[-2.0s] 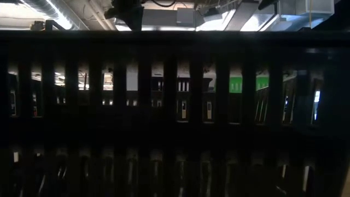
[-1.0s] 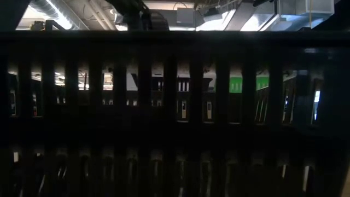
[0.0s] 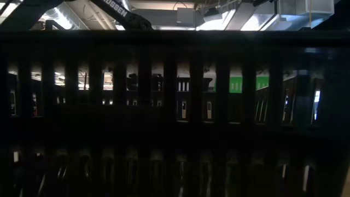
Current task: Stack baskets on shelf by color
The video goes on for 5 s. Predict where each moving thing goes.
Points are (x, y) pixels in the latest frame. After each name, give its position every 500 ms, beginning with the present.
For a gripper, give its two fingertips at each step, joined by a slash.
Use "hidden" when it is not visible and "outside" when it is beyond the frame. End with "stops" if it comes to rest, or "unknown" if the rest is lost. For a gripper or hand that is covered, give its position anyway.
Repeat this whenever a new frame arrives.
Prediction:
yellow plastic basket: hidden hidden hidden hidden (144, 84) (139, 70) (131, 57) (126, 33) (121, 54) (118, 65) (114, 77)
robot's left gripper: (138, 105)/(142, 106) (141, 113)/(145, 113) (142, 112)/(142, 112) (137, 89)/(137, 89) (132, 58)/(132, 58) (141, 52)/(141, 52) (144, 43)/(144, 43) (140, 34)/(140, 34) (136, 48)/(136, 48) (136, 64)/(136, 64) (139, 70)/(136, 70)

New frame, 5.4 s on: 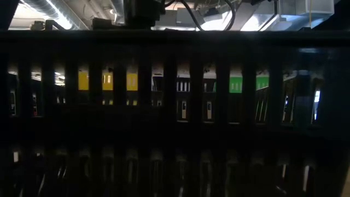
robot's left gripper: (143, 70)/(139, 70) (136, 56)/(136, 56) (116, 72)/(116, 72) (110, 77)/(110, 77) (114, 85)/(114, 85) (118, 88)/(118, 88) (124, 78)/(124, 78) (145, 39)/(145, 39) (148, 24)/(148, 24) (149, 21)/(149, 21) (149, 16)/(149, 16)
robot's right gripper: (251, 4)/(251, 4) (251, 4)/(251, 4) (251, 4)/(251, 4) (251, 4)/(251, 4) (251, 4)/(251, 4) (251, 4)/(251, 4) (250, 3)/(250, 3) (251, 22)/(251, 22) (237, 50)/(240, 52) (233, 85)/(237, 87) (227, 109)/(231, 110)

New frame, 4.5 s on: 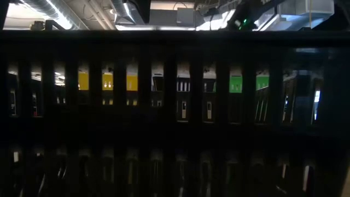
black plastic basket: hidden hidden hidden hidden hidden hidden hidden hidden hidden (194, 90) (194, 69)
robot's left gripper: (149, 21)/(149, 21) (149, 16)/(149, 16) (151, 12)/(151, 12) (151, 12)/(151, 12) (151, 12)/(151, 12) (150, 12)/(150, 12) (150, 12)/(150, 12) (150, 12)/(150, 12) (150, 12)/(150, 12) (148, 12)/(148, 12) outside
robot's right gripper: (233, 85)/(237, 87) (227, 109)/(231, 110) (227, 111)/(231, 111) (227, 111)/(231, 111) (224, 106)/(228, 107) (207, 102)/(212, 104) (204, 107)/(209, 109) (204, 119)/(208, 120) (205, 120)/(205, 120) (201, 93)/(201, 93) (198, 64)/(198, 64)

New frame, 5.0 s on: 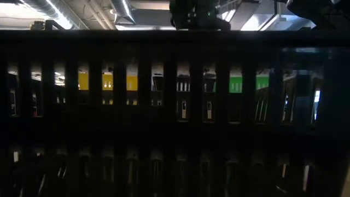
black plastic basket: (194, 69) (189, 55) (183, 42) (179, 36) (179, 58) (177, 72) (174, 79) (172, 82) (172, 84) (172, 86) (171, 89)
robot's right gripper: (198, 64)/(198, 64) (193, 55)/(193, 55) (193, 29)/(193, 29) (202, 41)/(202, 41) (204, 59)/(204, 59) (199, 69)/(199, 69) (197, 70)/(193, 69) (196, 67)/(194, 67) (197, 67)/(193, 67) (196, 65)/(194, 65) (195, 67)/(187, 66)

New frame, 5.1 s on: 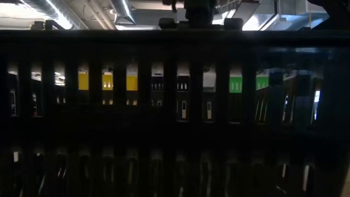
robot's left gripper: outside outside (120, 1)/(120, 1) (119, 2)/(119, 2) (118, 1)/(118, 1) outside stops
robot's right gripper: (196, 64)/(188, 63) (202, 40)/(200, 40) (215, 20)/(215, 20) outside (270, 4)/(270, 4) (285, 1)/(285, 1) (300, 22)/(299, 26) (347, 71)/(347, 73) (347, 107)/(347, 108) (340, 108)/(340, 108) (340, 114)/(341, 114)

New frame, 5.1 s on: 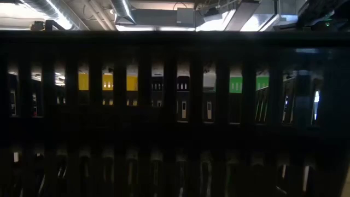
yellow plastic basket: hidden hidden (315, 117) hidden hidden (316, 120) (316, 118) (312, 108) (302, 98) (292, 87) (281, 75)
robot's left gripper: outside outside outside outside outside outside outside outside outside outside (138, 10)/(139, 10)
robot's right gripper: (344, 117)/(345, 117) (325, 109)/(327, 110) (326, 110)/(327, 110) (337, 119)/(336, 119) (329, 117)/(328, 117) (316, 116)/(316, 117) (315, 116)/(315, 116) (310, 92)/(310, 92) (295, 66)/(295, 66) (276, 50)/(276, 50) (248, 47)/(248, 47)

